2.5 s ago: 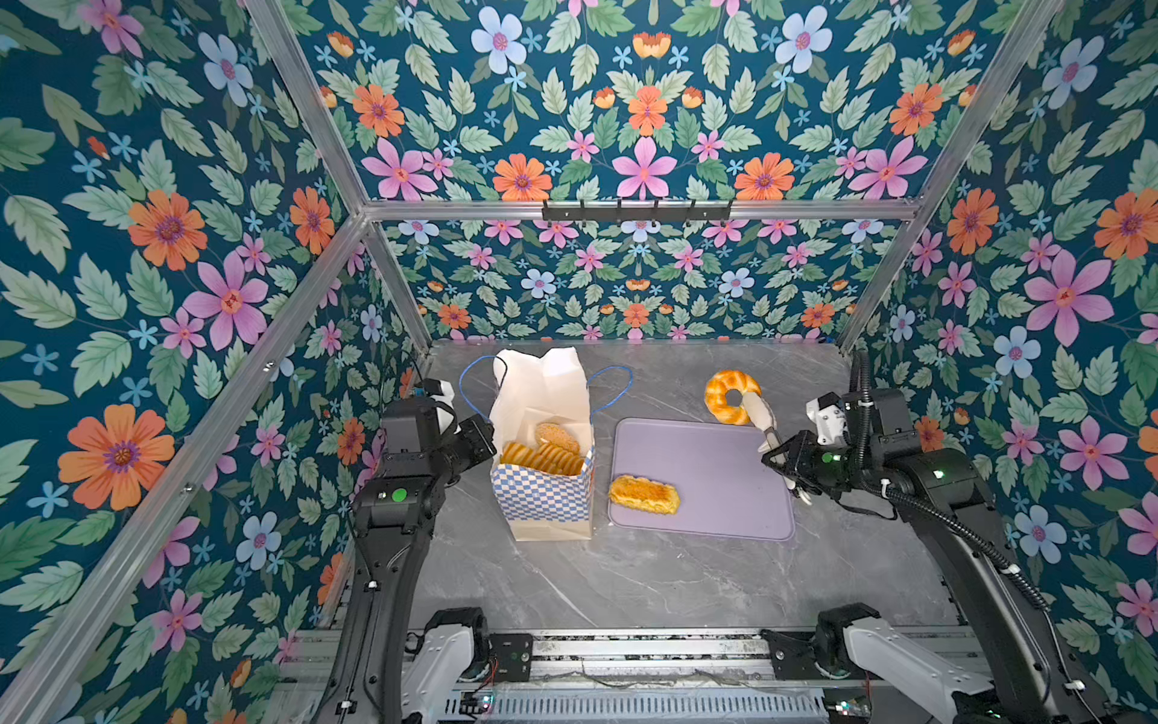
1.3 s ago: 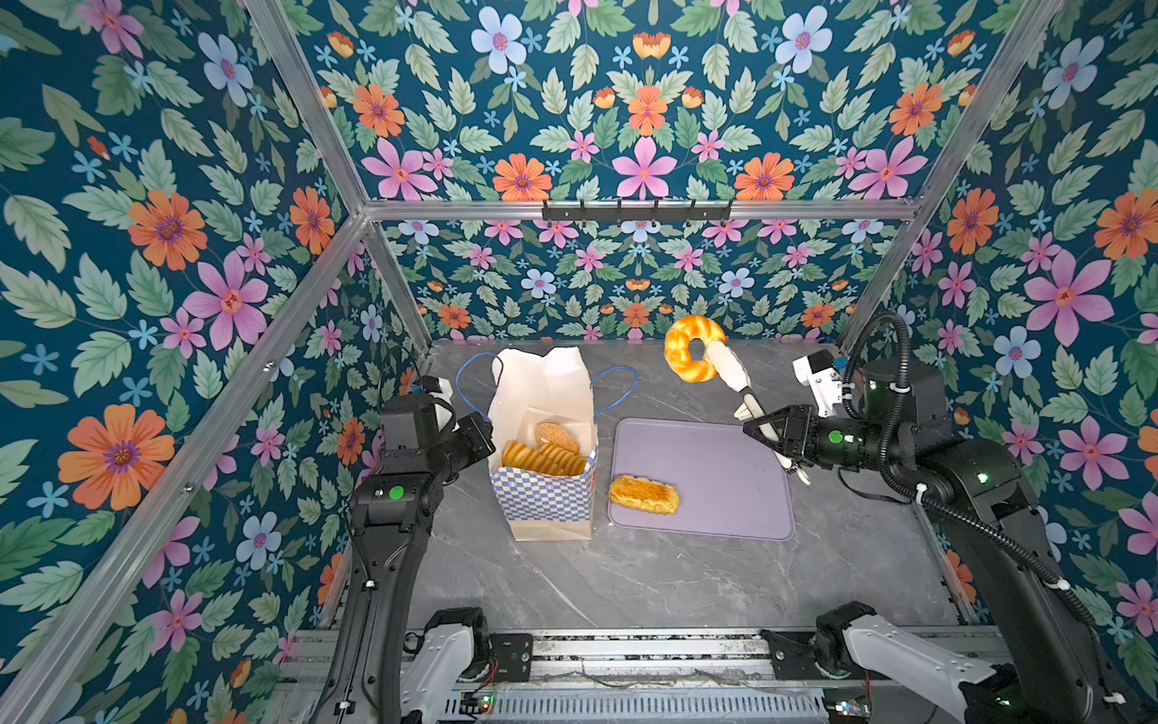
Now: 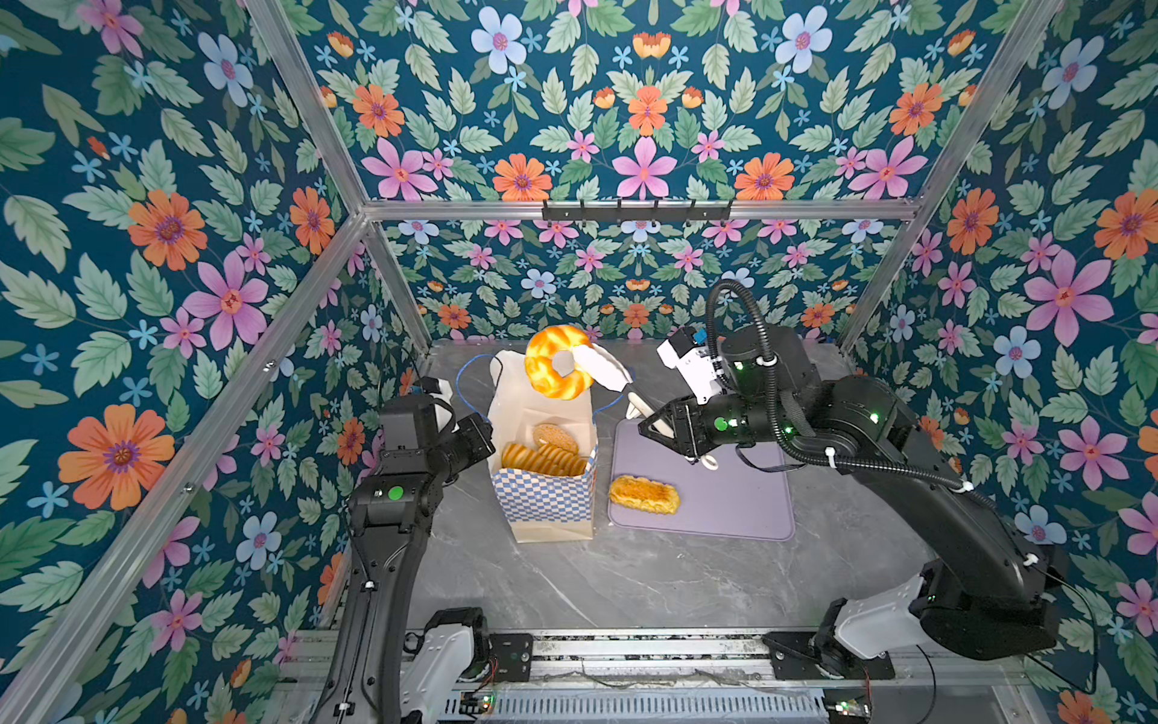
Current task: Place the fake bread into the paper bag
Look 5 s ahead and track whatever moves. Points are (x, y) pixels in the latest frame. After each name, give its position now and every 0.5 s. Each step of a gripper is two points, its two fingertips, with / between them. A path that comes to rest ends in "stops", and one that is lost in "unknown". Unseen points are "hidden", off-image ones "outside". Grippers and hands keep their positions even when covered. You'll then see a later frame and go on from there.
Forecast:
ring-shaped fake bread: (559, 362) (551, 381) (546, 399) (550, 413) (563, 463) stops
white-tipped tongs: (639, 404) (625, 413) (615, 420) (613, 421) (614, 419) (623, 411) (657, 402) (695, 401) (730, 423) (736, 446) (730, 464)
robot's right gripper: (641, 427)/(651, 423) (624, 437)/(635, 431) (620, 444)/(633, 437) (617, 446)/(634, 437) (616, 446)/(635, 436) (623, 439)/(642, 429) (649, 428)/(668, 418) (696, 421)/(717, 415) (721, 446)/(742, 443) (729, 466)/(750, 465) (723, 484)/(744, 483)

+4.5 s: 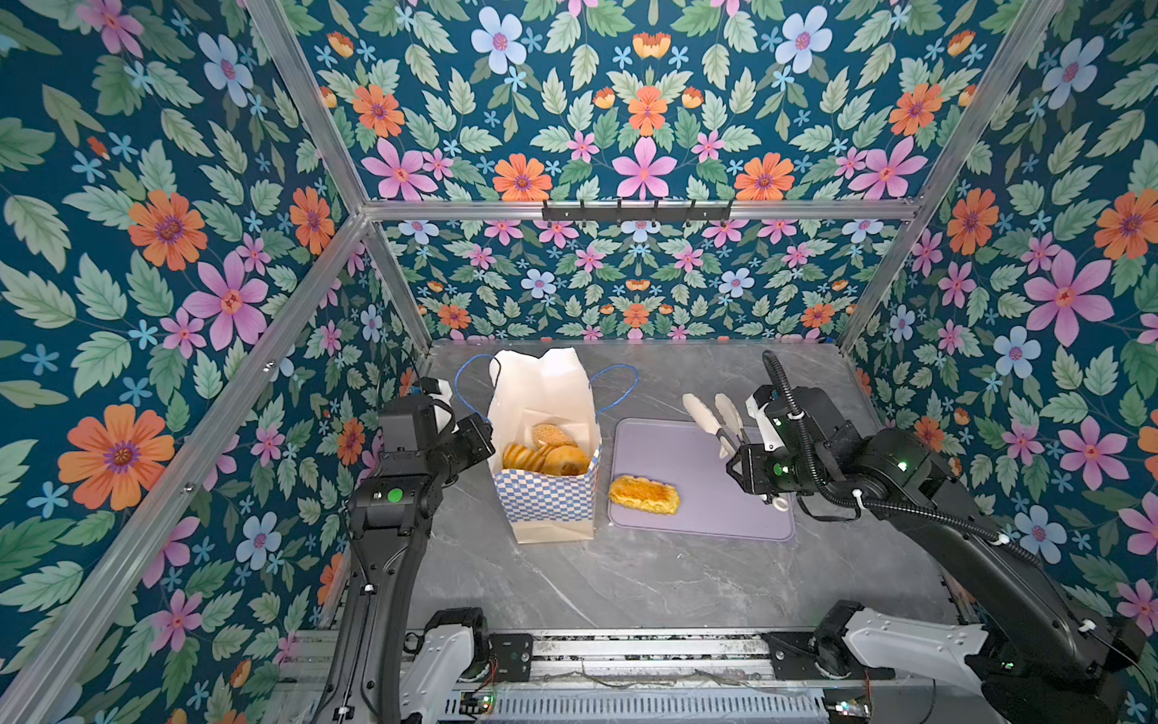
oblong yellow fake bread: (644, 494) (644, 494) (644, 494) (644, 494) (644, 494) (644, 494) (645, 492) (659, 481) (674, 465) (681, 444) (684, 422)
white-tipped tongs: (736, 447) (729, 465) (720, 491) (713, 509) (705, 516) (699, 520) (699, 520) (711, 514) (726, 502) (736, 488) (741, 468)
robot's right gripper: (728, 468)/(749, 467) (723, 485)/(744, 485) (714, 513)/(733, 514) (705, 531)/(724, 534) (698, 539)/(717, 544) (692, 542)/(710, 547) (690, 543)/(704, 547) (704, 535)/(715, 539) (718, 523)/(728, 528) (725, 509)/(735, 513) (733, 487)/(743, 491)

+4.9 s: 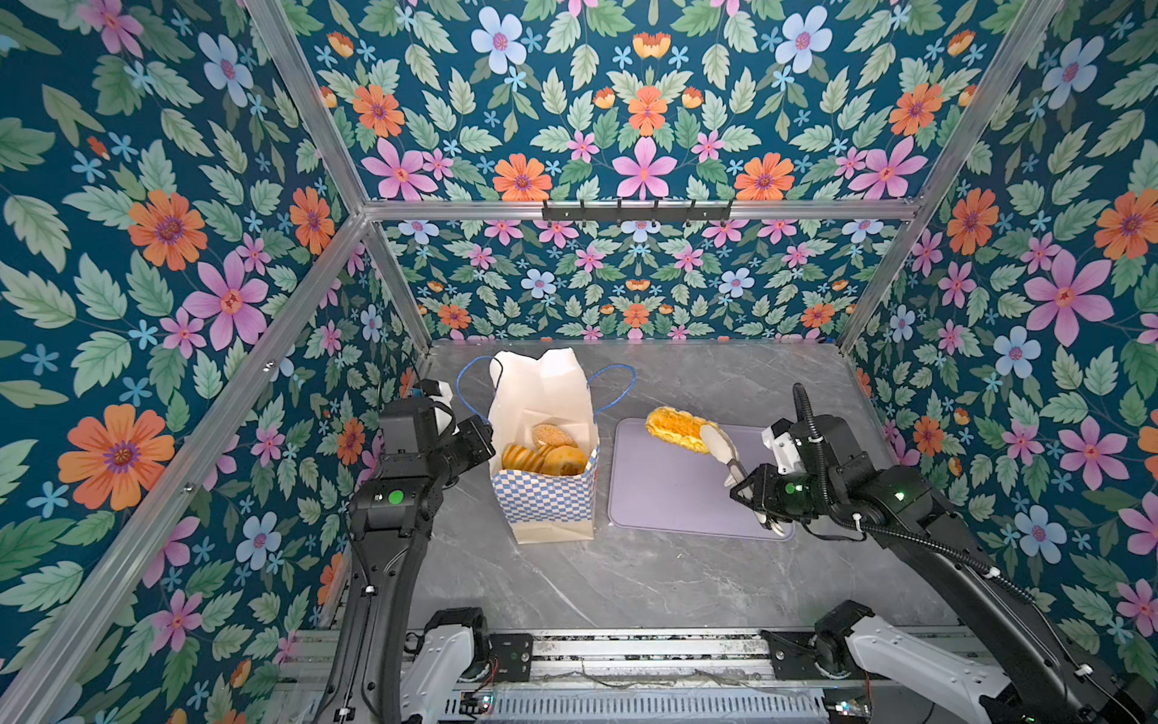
oblong yellow fake bread: (684, 431) (683, 397) (679, 363) (658, 337) (615, 333) (573, 348) (553, 368) (544, 388) (554, 415) (572, 431) (575, 433)
white-tipped tongs: (740, 476) (744, 447) (745, 418) (729, 395) (694, 388) (657, 395) (635, 405) (619, 414) (612, 418) (612, 416) (622, 404)
robot's right gripper: (731, 493)/(741, 497) (738, 469)/(749, 472) (737, 436)/(748, 439) (724, 412)/(734, 415) (687, 410)/(696, 411) (657, 418)/(667, 417) (637, 426)/(648, 423) (618, 437)/(631, 432) (617, 443)/(633, 435) (616, 443)/(634, 434) (621, 432)/(640, 424)

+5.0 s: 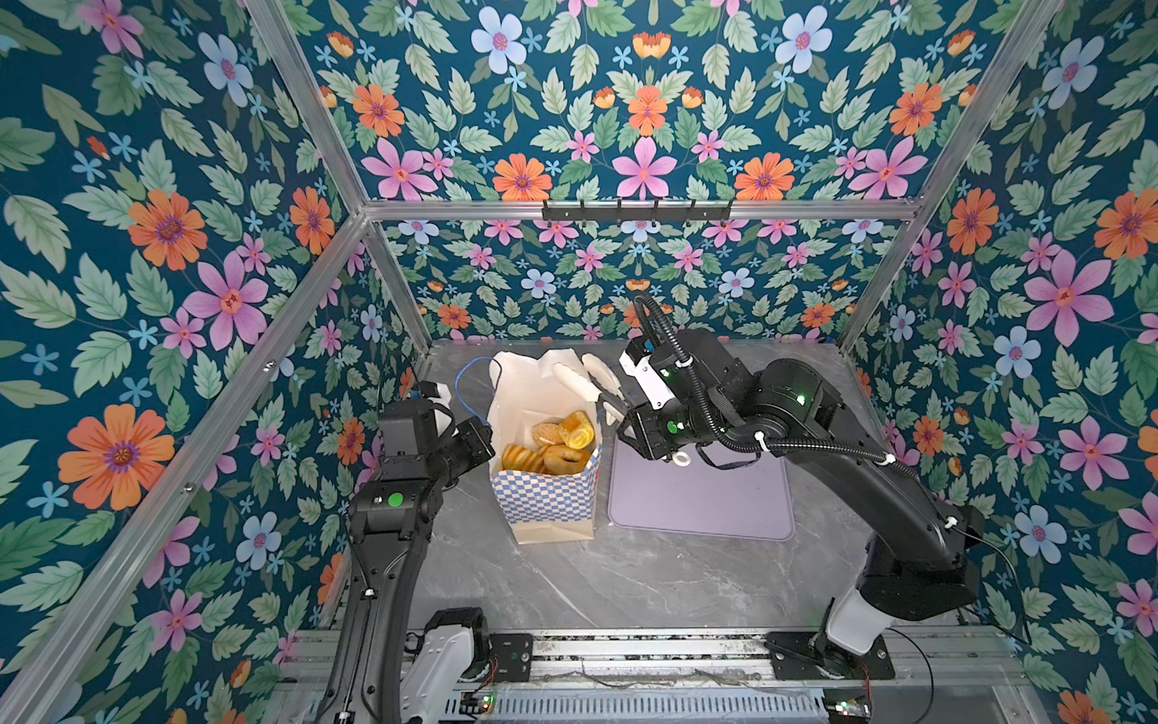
white-tipped tongs: (621, 405) (646, 391) (695, 392) (740, 394) (779, 398) (817, 402) (816, 425) (811, 439) (804, 444) stops
robot's left gripper: (489, 430)/(490, 430) (483, 427)/(490, 424) (457, 432)/(501, 410) (415, 401)/(470, 380) (367, 398)/(416, 366) (383, 435)/(415, 399) (382, 440)/(417, 406) (382, 468)/(415, 432) (384, 470)/(419, 436) (413, 460)/(453, 434) (432, 453)/(475, 435)
robot's right gripper: (621, 433)/(640, 424) (645, 417)/(664, 409) (679, 415)/(699, 410) (743, 418)/(762, 420) (778, 395)/(794, 405) (808, 409)/(826, 420) (816, 437)/(834, 443) (803, 453)/(836, 465) (810, 438)/(847, 454) (796, 434)/(841, 449) (774, 450)/(818, 458)

